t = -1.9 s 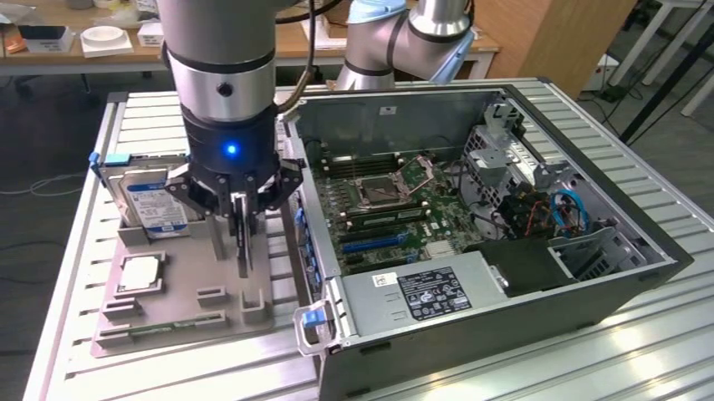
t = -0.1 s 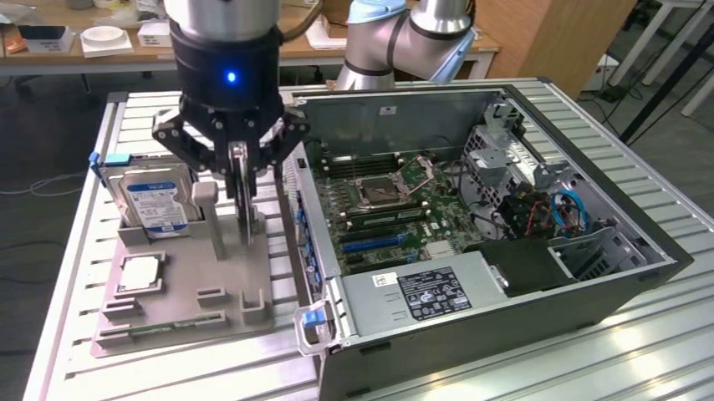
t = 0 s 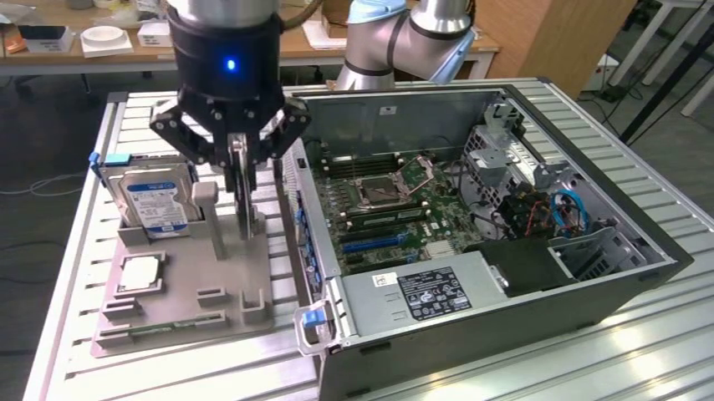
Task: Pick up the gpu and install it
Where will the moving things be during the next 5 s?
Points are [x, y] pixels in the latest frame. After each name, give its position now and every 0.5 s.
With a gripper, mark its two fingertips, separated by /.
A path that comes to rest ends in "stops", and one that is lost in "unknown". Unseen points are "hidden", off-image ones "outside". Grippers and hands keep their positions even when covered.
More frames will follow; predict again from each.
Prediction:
graphics card: [242, 180] [241, 169] [242, 164] [244, 163] [264, 159] [282, 157] [298, 155] [313, 153] [326, 151] [338, 150] [350, 147]
gripper: [250, 189]/[234, 190] [249, 173]/[232, 175] [249, 168]/[231, 169] [253, 167]/[236, 168] [271, 165]/[255, 167] [288, 163]/[272, 165] [304, 162]/[288, 163] [319, 160]/[304, 162] [334, 159]/[319, 160] [348, 157]/[333, 159] [361, 156]/[347, 158]

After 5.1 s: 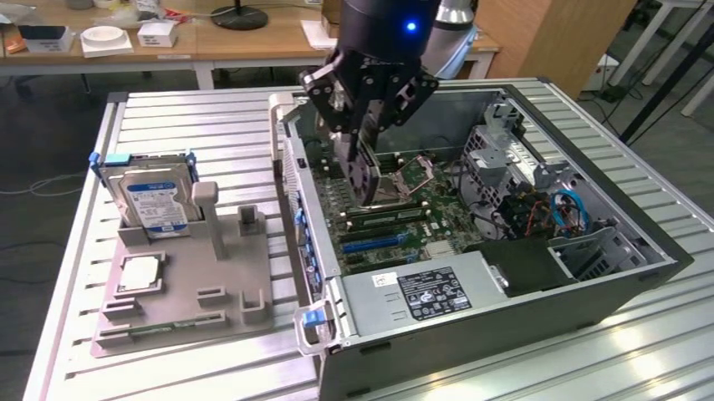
graphics card: [353, 147] [368, 145] [383, 142] [398, 140] [413, 138] [421, 137] stops
gripper: [364, 155]/[350, 157] [379, 154]/[365, 156] [397, 151]/[384, 153] [415, 149]/[403, 151] [431, 147]/[419, 149] [441, 146]/[429, 148] [441, 146]/[429, 148] [441, 144]/[429, 146] stops

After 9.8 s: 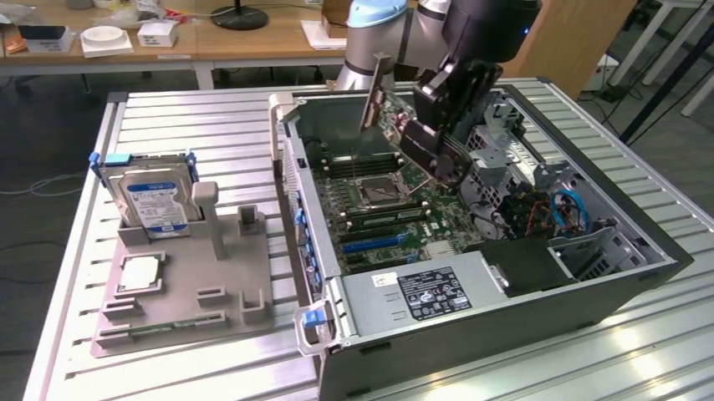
graphics card: [413, 137] [411, 140] [409, 143] [407, 146] [406, 148] [408, 149] [412, 150] [415, 152] [414, 154] [413, 157] [411, 160]
gripper: [437, 145]/[429, 149] [435, 147]/[428, 153] [434, 150]/[428, 156] [433, 153]/[428, 159] [433, 154]/[429, 161] [435, 155]/[432, 162] [440, 154]/[438, 162] stops

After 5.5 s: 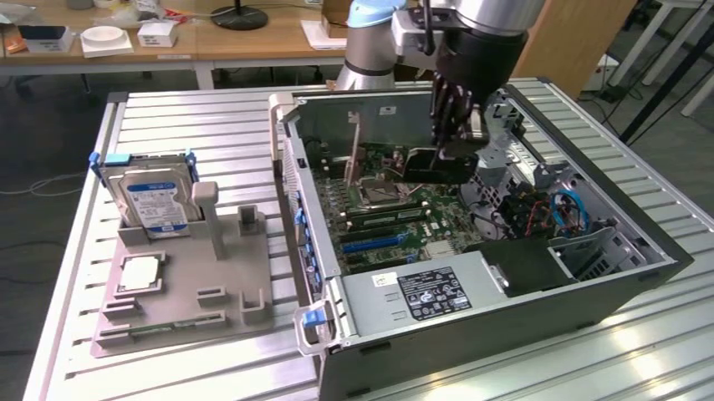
graphics card: [409, 164] [409, 167] [407, 170] [405, 177] [403, 183] [400, 189] [396, 195] [392, 200] [386, 205] [384, 208] [382, 211]
gripper: [434, 159]/[437, 169] [433, 161]/[437, 170] [432, 162]/[437, 171] [431, 167]/[435, 176] [428, 172]/[432, 181] [425, 177]/[430, 186] [420, 182]/[425, 191] [413, 188]/[418, 197] [408, 193]/[413, 202] [405, 197]/[409, 206] [404, 199]/[409, 208]

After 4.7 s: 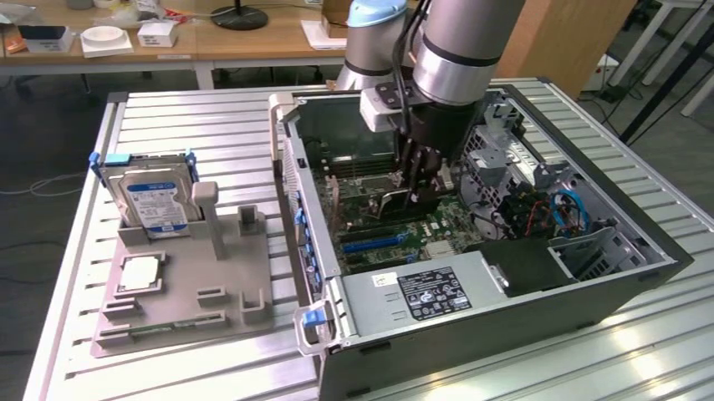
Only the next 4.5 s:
graphics card: [383, 209] [382, 212] [380, 213] [376, 215] [374, 217] [372, 218] [370, 219] stops
gripper: [404, 198]/[409, 207] [404, 201]/[409, 210] [402, 204]/[407, 213] [397, 205]/[401, 214] [394, 207]/[398, 216] [393, 209]/[397, 218] [391, 210]/[395, 219] stops

